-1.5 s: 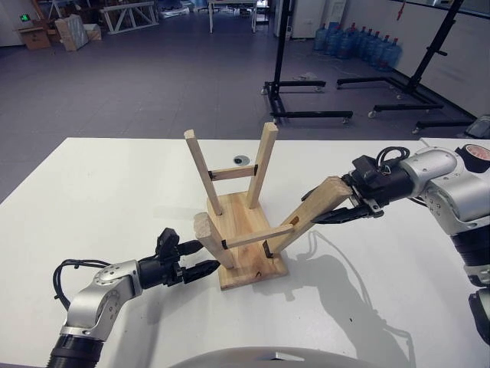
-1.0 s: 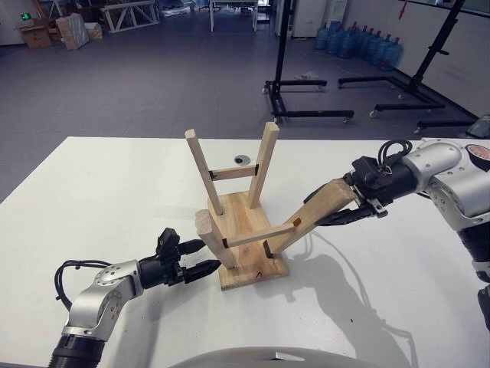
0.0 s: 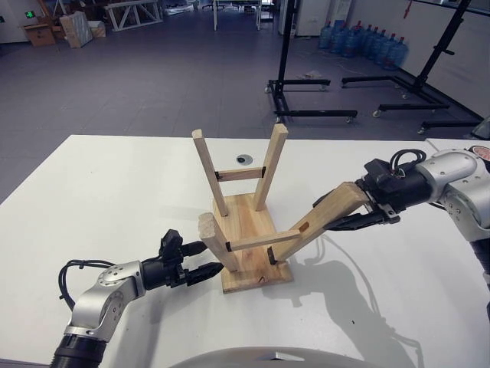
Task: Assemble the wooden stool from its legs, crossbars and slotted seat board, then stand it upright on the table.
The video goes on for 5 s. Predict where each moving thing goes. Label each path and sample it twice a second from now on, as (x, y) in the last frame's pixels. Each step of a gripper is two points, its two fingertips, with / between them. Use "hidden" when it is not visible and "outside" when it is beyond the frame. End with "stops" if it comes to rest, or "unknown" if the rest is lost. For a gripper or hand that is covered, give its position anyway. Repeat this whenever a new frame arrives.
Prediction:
wooden stool leg: (315, 223) (318, 221) (321, 218) (325, 222) (327, 230) (324, 233) (317, 233) (311, 234) (310, 230) (309, 226) (309, 221)
right gripper: (312, 205)/(323, 228) (315, 203)/(325, 226) (318, 202)/(327, 225) (322, 206)/(331, 229) (323, 215)/(333, 239) (319, 218)/(329, 243) (311, 219)/(322, 244) (304, 221)/(315, 245) (299, 211)/(309, 241) (295, 202)/(303, 237) (293, 190)/(299, 230)

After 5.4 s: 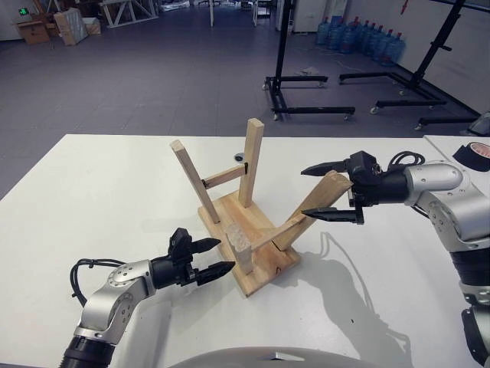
wooden stool: (247, 215) (244, 211) (238, 208) (235, 206) (234, 205) (234, 205) (233, 204) (228, 204) (223, 203) (220, 202) (217, 190)
wooden stool leg: (309, 212) (304, 208) (297, 202) (292, 201) (292, 198) (291, 196) (290, 194) (284, 194) (279, 193) (276, 191) (274, 175)
left gripper: (221, 241)/(236, 263) (220, 243)/(235, 266) (221, 247)/(237, 268) (223, 246)/(239, 268) (227, 234)/(245, 263) (231, 222)/(251, 257) (236, 210)/(257, 251) (241, 200)/(262, 238) (245, 191)/(266, 228) stops
right gripper: (300, 173)/(301, 212) (301, 149)/(281, 190) (294, 135)/(268, 179) (284, 151)/(265, 188) (295, 132)/(269, 170) (305, 114)/(273, 153) (313, 101)/(275, 140) (297, 125)/(264, 159) (284, 145)/(255, 175) (279, 145)/(253, 172) (272, 128)/(244, 151)

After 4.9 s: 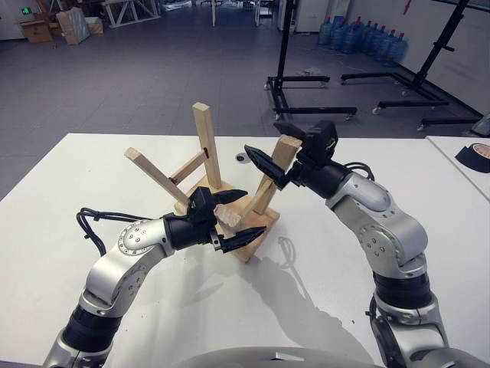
wooden stool: (217, 190) (221, 191) (226, 192) (229, 193) (233, 191) (242, 203) (257, 237) (264, 251) (264, 251) (264, 251) (260, 242)
wooden stool leg: (274, 175) (277, 177) (279, 180) (281, 182) (286, 175) (294, 185) (308, 218) (314, 232) (315, 232) (315, 232) (307, 221)
left gripper: (248, 192)/(266, 228) (233, 187)/(250, 218) (217, 181)/(233, 208) (209, 179)/(225, 203) (209, 182)/(226, 206) (209, 174)/(225, 199) (208, 148)/(219, 177) (205, 157)/(220, 187) (178, 228)/(186, 264) (190, 244)/(194, 284) (202, 246)/(206, 288)
right gripper: (273, 123)/(244, 146) (267, 159)/(240, 183) (260, 195)/(237, 220) (252, 212)/(230, 235) (253, 218)/(241, 231) (266, 229)/(261, 234) (299, 249)/(295, 249) (319, 255)/(321, 250) (323, 272)/(322, 294) (310, 284)/(302, 319) (303, 275)/(293, 297)

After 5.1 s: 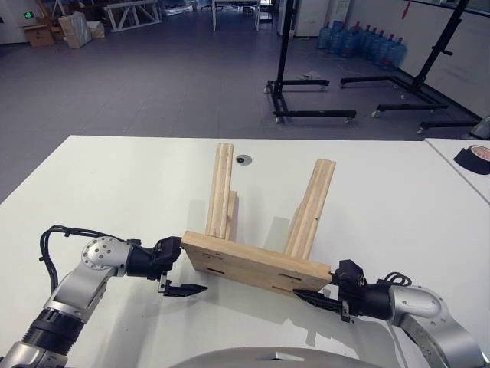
wooden stool: (259, 239) (259, 234) (265, 236) (264, 224) (263, 212) (265, 184) (270, 144) (256, 152) (243, 154) (254, 156) (262, 157)
wooden stool leg: (305, 219) (302, 212) (306, 212) (306, 205) (305, 199) (308, 170) (310, 124) (292, 146) (280, 148) (284, 150) (288, 151)
left gripper: (204, 247)/(207, 288) (207, 243)/(209, 282) (213, 253)/(216, 269) (205, 233)/(209, 242) (198, 212)/(203, 214) (196, 182)/(202, 177) (199, 140)/(203, 131) (185, 118)/(185, 107) (174, 112)/(172, 101) (178, 114)/(176, 102) (176, 117)/(178, 106)
right gripper: (302, 272)/(292, 291) (301, 265)/(294, 281) (308, 267)/(302, 283) (311, 254)/(306, 265) (314, 241)/(311, 248) (327, 201)/(326, 199) (344, 137)/(346, 127) (313, 146)/(313, 137) (297, 145)/(296, 134) (307, 143)/(308, 128) (318, 141)/(325, 125)

